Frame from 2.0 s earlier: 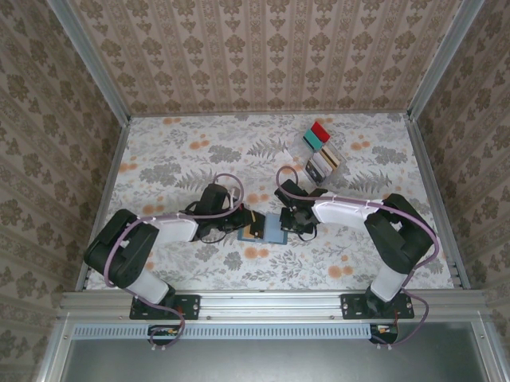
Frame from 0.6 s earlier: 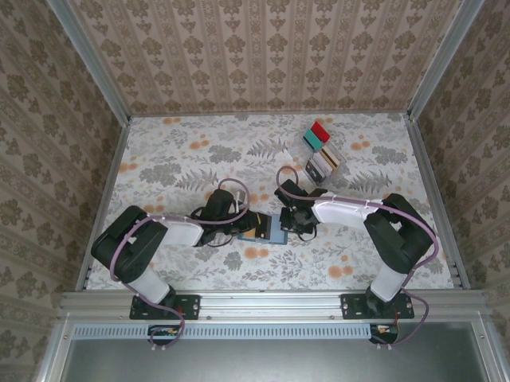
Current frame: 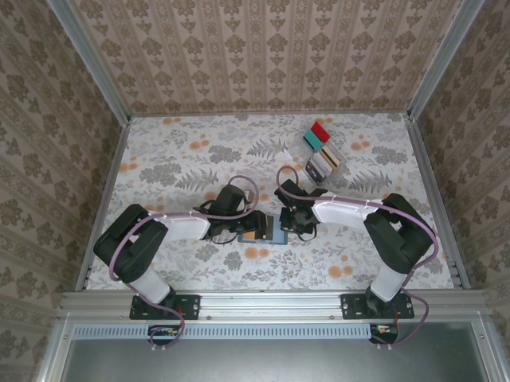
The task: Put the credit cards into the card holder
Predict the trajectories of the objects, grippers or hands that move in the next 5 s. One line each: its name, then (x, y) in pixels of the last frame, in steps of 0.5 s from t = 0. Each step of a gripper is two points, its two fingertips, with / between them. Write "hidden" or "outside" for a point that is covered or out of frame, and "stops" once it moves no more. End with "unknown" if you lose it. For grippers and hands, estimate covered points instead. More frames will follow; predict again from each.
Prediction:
robot's left gripper: (259, 224)/(265, 223) (261, 225)/(270, 224) (263, 226)/(272, 224) (264, 226)/(273, 223) (264, 227)/(274, 224) (265, 227)/(276, 225) (264, 227)/(276, 225) (262, 227)/(276, 224) (262, 225)/(275, 222) (261, 226)/(274, 224) (255, 220)/(271, 217)

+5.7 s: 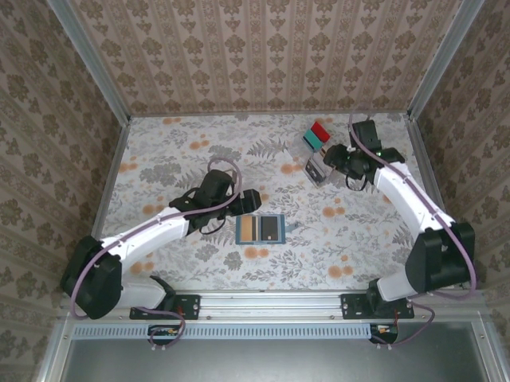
gold credit card with black stripe: (328, 159) (328, 159) (324, 161) (316, 165) (310, 168) stops
black credit card with white print: (314, 173) (314, 173) (310, 173) (301, 173) (295, 174) (295, 174) (295, 174) (295, 174) (297, 176) (299, 176) (302, 176)
clear rack of cards: (320, 154) (320, 154) (316, 155) (309, 156) (305, 157) (304, 157) (304, 157) (304, 157) (306, 158) stops
robot's right gripper: (328, 160)/(341, 166) (337, 145)/(353, 153) (325, 147)/(338, 156) (307, 161)/(322, 166) (312, 158)/(330, 157) (311, 162)/(323, 160) (310, 163)/(321, 160) (311, 164)/(322, 160) (315, 162)/(322, 159) (316, 161)/(321, 159) (318, 159)/(321, 158)

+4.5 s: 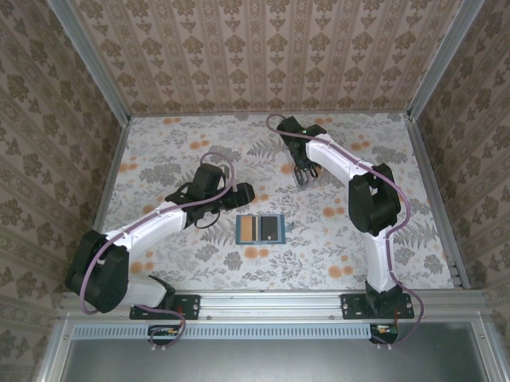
gold credit card with black stripe: (312, 170) (312, 170) (312, 170) (307, 170) (294, 189) (284, 214) (281, 222) (281, 221) (281, 222) (280, 221) (276, 219)
robot's left gripper: (230, 201)/(251, 194) (230, 201)/(251, 194) (230, 201)/(251, 194) (230, 202)/(251, 195) (226, 208)/(247, 200) (224, 214)/(244, 206) (224, 217)/(244, 209) (226, 220)/(246, 212) (228, 224)/(247, 216) (230, 225)/(248, 218) (233, 225)/(251, 219)
robot's right gripper: (316, 161)/(321, 159) (318, 159)/(321, 158) (319, 158)/(320, 158) (315, 163)/(315, 163) (301, 186)/(301, 186) (284, 215)/(284, 215) (284, 219)/(284, 219) (284, 221)/(285, 221) (287, 224)/(287, 225) (281, 222)/(282, 222) (272, 213)/(272, 213)

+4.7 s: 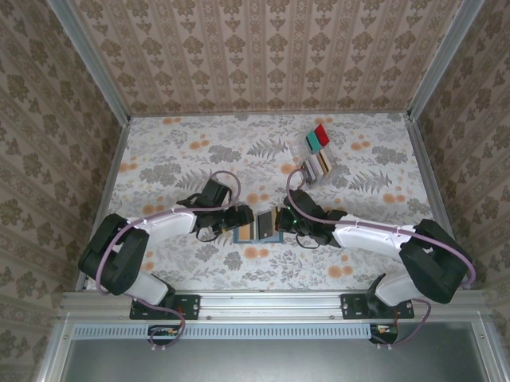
black credit card: (265, 225) (259, 226) (253, 227) (248, 228) stops
gold credit card with black stripe: (279, 220) (274, 219) (269, 218) (265, 217) (265, 215) (261, 224) (259, 224) (258, 225) (257, 226) (256, 227) (252, 228)
robot's left gripper: (232, 226)/(250, 219) (231, 220)/(250, 214) (226, 217)/(246, 209) (225, 217)/(246, 210) (226, 218)/(241, 211) (230, 223)/(243, 218) (233, 225)/(241, 222) stops
robot's right gripper: (278, 219)/(278, 219) (268, 213)/(269, 213) (265, 215)/(265, 215) (274, 215)/(275, 215) (269, 214)/(269, 214) (266, 223)/(266, 223) (264, 224)/(265, 225) (265, 224)/(265, 224) (263, 226)/(264, 226) (264, 228)/(264, 228) (257, 227)/(258, 227)

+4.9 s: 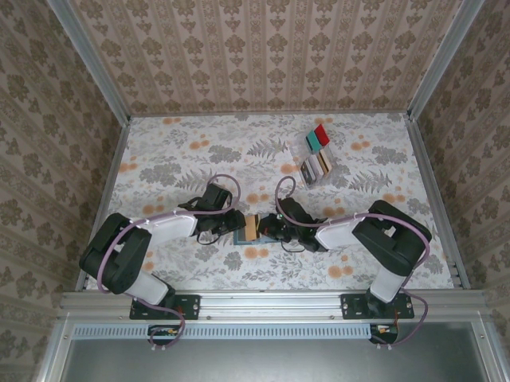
robot's left gripper: (236, 226)/(243, 224) (236, 226)/(243, 224) (236, 226)/(243, 223) (236, 227)/(243, 224) (236, 227)/(243, 224) (234, 227)/(242, 224) (230, 226)/(241, 222) (231, 217)/(246, 212) (230, 213)/(246, 207) stops
robot's right gripper: (258, 227)/(259, 227) (255, 228)/(261, 230) (254, 229)/(257, 230) (254, 229)/(259, 231) (255, 231)/(257, 231) (254, 228)/(260, 230) (276, 205)/(283, 205) (302, 177)/(311, 176) (304, 172)/(312, 170) stops

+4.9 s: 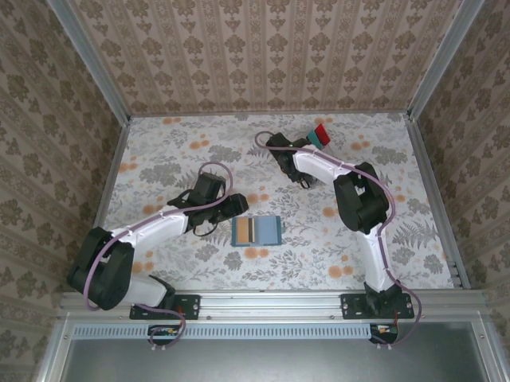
black credit card with white print: hidden hidden hidden hidden hidden (299, 180) (281, 191) (265, 190) (263, 191) stops
robot's left gripper: (228, 212)/(244, 206) (228, 212)/(244, 206) (228, 212)/(245, 206) (229, 213)/(245, 207) (229, 213)/(245, 207) (231, 211)/(245, 204) (239, 200)/(249, 191) (248, 196)/(254, 188) (252, 192)/(256, 186) stops
robot's right gripper: (308, 173)/(315, 169) (309, 169)/(314, 165) (310, 168)/(313, 166) (309, 168)/(311, 167) (309, 167)/(310, 167) (304, 171)/(305, 171) (286, 189)/(286, 189) (272, 190)/(273, 190) (268, 191)/(268, 191) stops

